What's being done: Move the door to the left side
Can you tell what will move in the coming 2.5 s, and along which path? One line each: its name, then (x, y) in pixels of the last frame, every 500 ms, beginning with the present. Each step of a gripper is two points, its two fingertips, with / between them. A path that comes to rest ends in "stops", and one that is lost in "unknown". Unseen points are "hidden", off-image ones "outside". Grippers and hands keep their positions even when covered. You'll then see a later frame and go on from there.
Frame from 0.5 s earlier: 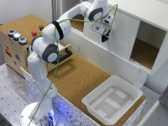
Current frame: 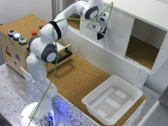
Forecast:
white sliding cabinet door: (105, 25) (99, 22) (92, 19) (86, 17) (85, 16) (84, 15)
gripper: (101, 28)/(98, 28) (94, 25)/(92, 25) (87, 22)/(85, 21) (81, 19)/(79, 19) (79, 19)/(77, 18) (77, 20)/(70, 19)

